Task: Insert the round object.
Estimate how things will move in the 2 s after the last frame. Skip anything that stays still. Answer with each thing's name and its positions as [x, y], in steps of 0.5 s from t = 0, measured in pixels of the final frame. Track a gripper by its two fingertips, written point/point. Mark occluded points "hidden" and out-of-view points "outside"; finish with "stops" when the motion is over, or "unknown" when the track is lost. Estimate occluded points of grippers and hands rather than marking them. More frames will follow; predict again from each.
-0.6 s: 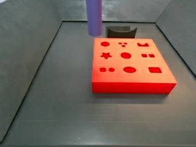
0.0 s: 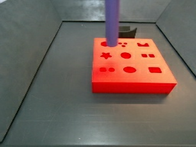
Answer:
purple cylinder: [112, 17] [119, 22] [125, 27] [129, 31] [126, 32]
robot gripper: outside outside [122, 18]/[136, 17] [124, 20]/[138, 19] [120, 22]/[134, 20]

